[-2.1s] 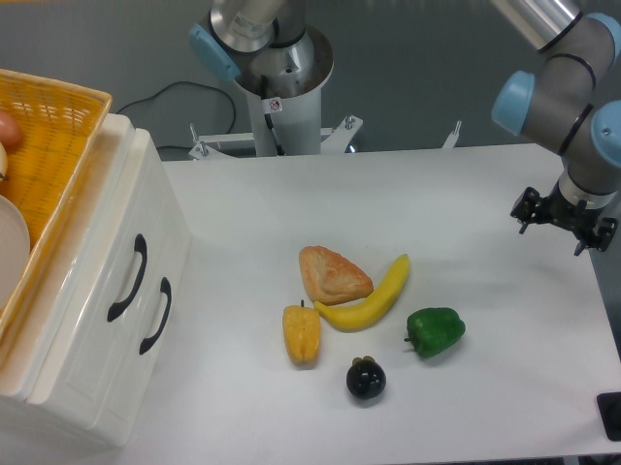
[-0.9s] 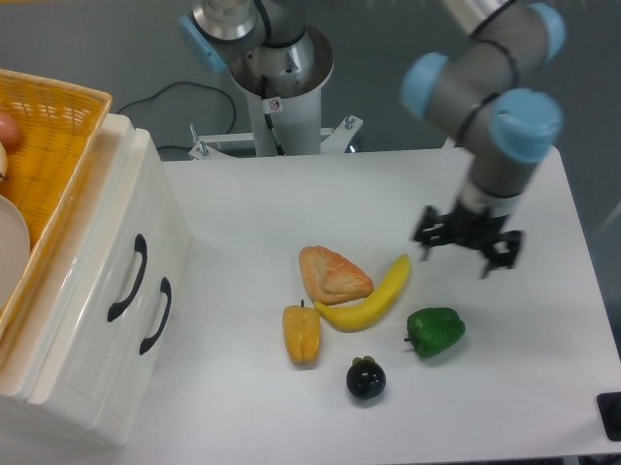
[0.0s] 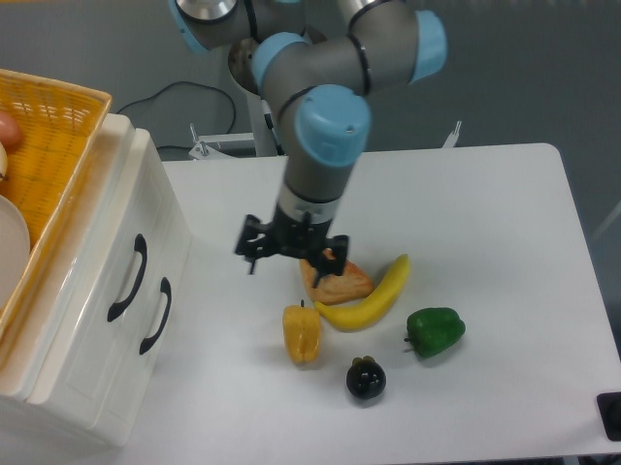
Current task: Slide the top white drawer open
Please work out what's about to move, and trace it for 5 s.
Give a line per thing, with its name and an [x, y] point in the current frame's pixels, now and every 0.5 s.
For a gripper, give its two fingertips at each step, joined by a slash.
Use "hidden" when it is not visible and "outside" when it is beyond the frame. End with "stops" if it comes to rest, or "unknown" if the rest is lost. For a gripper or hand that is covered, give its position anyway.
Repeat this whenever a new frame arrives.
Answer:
gripper: [311, 282]/[253, 269] [256, 282]/[197, 270] [232, 281]/[171, 268] [206, 279]/[145, 263] [205, 283]/[145, 267] [197, 286]/[137, 270] [194, 286]/[134, 270] [187, 289]/[127, 272] [183, 292]/[131, 277] [178, 295]/[134, 281] [173, 294]/[138, 283]

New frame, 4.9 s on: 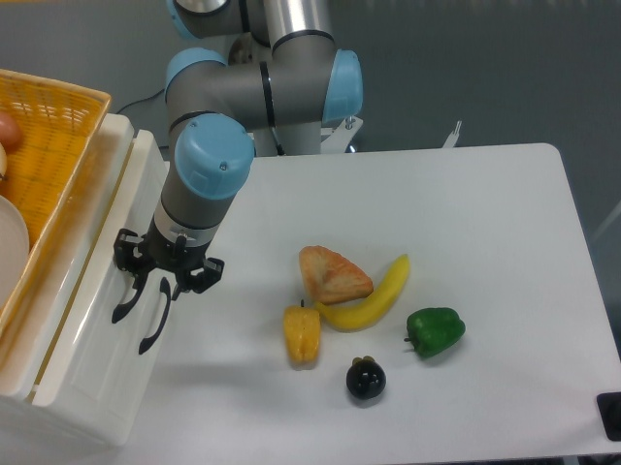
top white drawer: [47, 274] [51, 275] [57, 276] [62, 277] [65, 277] [70, 278] [74, 280] [78, 282] [82, 284] [83, 289] [86, 292]
gripper: [174, 294]/[138, 283] [171, 293]/[141, 284] [167, 292]/[147, 286] [163, 290]/[153, 287] [165, 287]/[154, 284] [173, 289]/[163, 286] [173, 292]/[163, 289] [182, 295]/[172, 292] [184, 296]/[174, 293] [186, 305]/[176, 302] [186, 306]/[176, 303]

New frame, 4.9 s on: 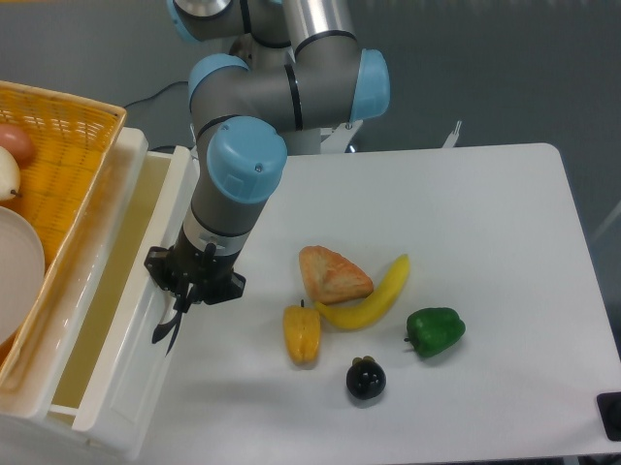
top white drawer: [83, 292] [93, 292] [103, 292] [118, 292] [131, 293] [146, 292] [161, 290] [173, 289] stops
gripper: [187, 308]/[177, 305] [192, 306]/[182, 303] [206, 306]/[196, 303] [222, 307]/[212, 303] [232, 307]/[222, 304] [251, 306]/[241, 303] [263, 303]/[253, 300] [277, 300]/[267, 297] [292, 299]/[274, 294] [314, 301]/[269, 287] [323, 301]/[278, 287]

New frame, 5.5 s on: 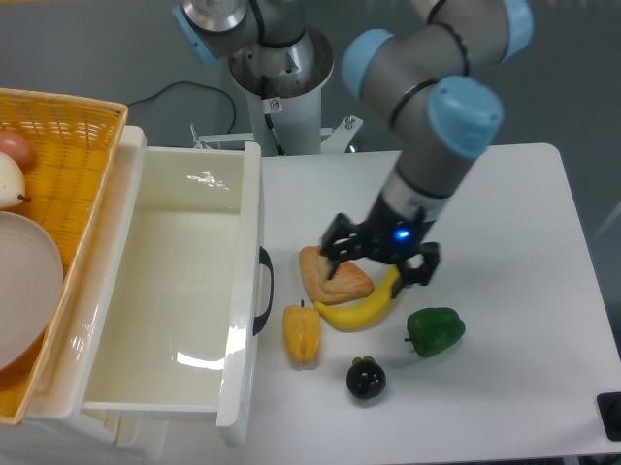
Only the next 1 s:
gripper: [387, 293]/[329, 276] [478, 267]/[421, 248] [544, 260]/[497, 230]

